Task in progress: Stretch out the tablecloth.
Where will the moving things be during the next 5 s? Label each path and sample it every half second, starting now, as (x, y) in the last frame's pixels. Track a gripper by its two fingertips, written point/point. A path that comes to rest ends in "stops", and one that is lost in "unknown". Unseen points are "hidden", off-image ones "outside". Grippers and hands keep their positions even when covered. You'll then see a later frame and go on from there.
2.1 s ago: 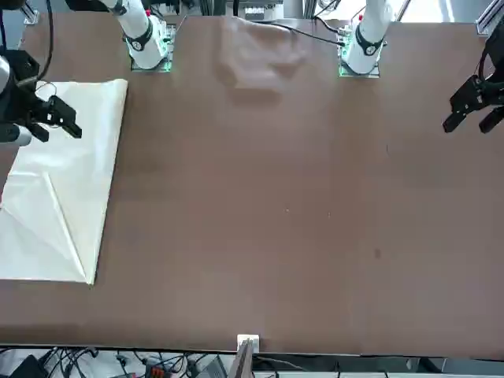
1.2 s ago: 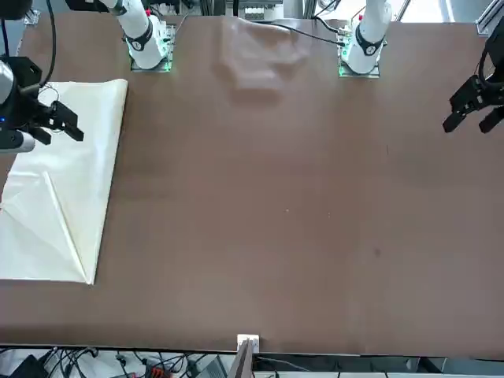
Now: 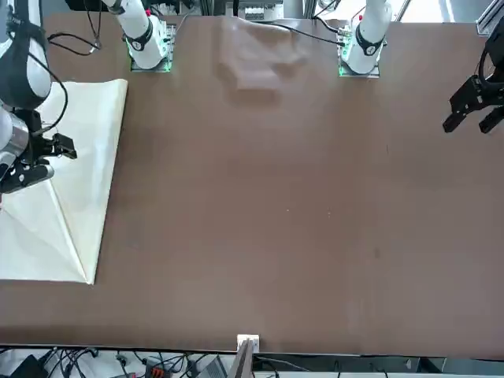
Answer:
left gripper: (47, 164)/(75, 156) (39, 168)/(66, 158) (32, 172)/(57, 161) (24, 176)/(49, 163) (19, 175)/(42, 159) (17, 176)/(39, 160) (28, 184)/(49, 167) (33, 187)/(54, 172) (37, 189)/(53, 176) (40, 191)/(53, 181) (44, 191)/(53, 185)

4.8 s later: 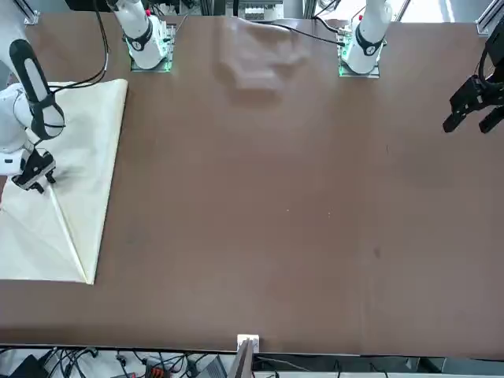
white tablecloth: (58, 186) (58, 186) (59, 185) (61, 184) (61, 184) (64, 186) (68, 187) (70, 188) (72, 189) (75, 189) (80, 187)
left gripper: (42, 192)/(54, 183) (46, 191)/(52, 187) (57, 198)/(62, 195) (80, 198)/(83, 196) (101, 202)/(104, 200) (120, 209)/(122, 207) (137, 209)/(139, 207) (148, 212)/(150, 210) (151, 225)/(153, 222) (155, 238)/(157, 236) (162, 248)/(164, 246)

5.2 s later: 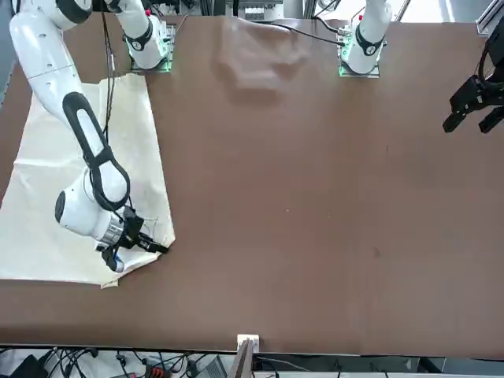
white tablecloth: (83, 186) (86, 186) (90, 185) (93, 185) (94, 186) (96, 186) (98, 187) (101, 188) (103, 188) (105, 188) (107, 187)
left gripper: (166, 252)/(168, 250) (167, 259)/(169, 256) (168, 266)/(170, 263) (168, 272)/(171, 269) (168, 277)/(171, 274) (174, 278)/(176, 275) (177, 281)/(180, 278) (182, 282)/(185, 279) (191, 280)/(194, 277) (193, 281)/(196, 278) (195, 282)/(198, 279)

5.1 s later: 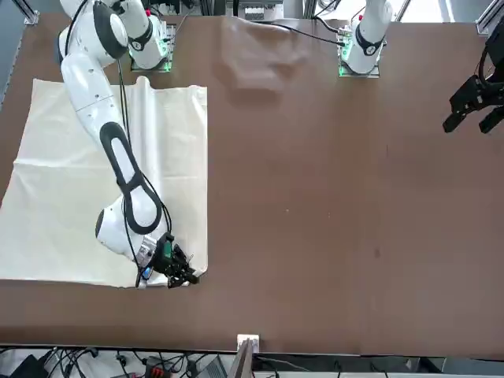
left gripper: (195, 283)/(198, 280) (194, 286)/(197, 283) (195, 287)/(198, 283) (197, 288)/(200, 281) (198, 290)/(200, 275) (199, 292)/(201, 269) (188, 293)/(188, 267) (165, 294)/(161, 269) (140, 275)/(139, 262) (123, 253)/(125, 248) (130, 217)/(132, 213)

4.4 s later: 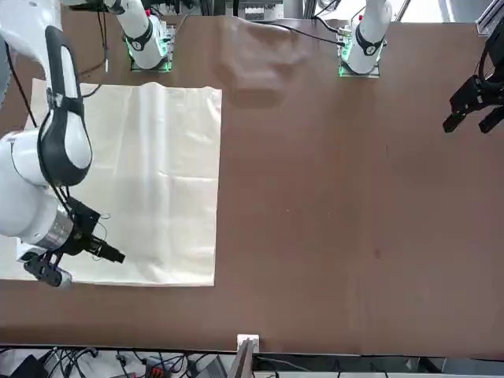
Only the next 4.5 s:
left gripper: (121, 261)/(124, 257) (128, 226)/(130, 222) (135, 191)/(137, 187) (143, 155)/(144, 152) (139, 150)/(143, 146) (150, 149)/(153, 145) (160, 148)/(163, 144) (147, 155)/(150, 151) (126, 165)/(128, 160) (110, 172)/(113, 168)

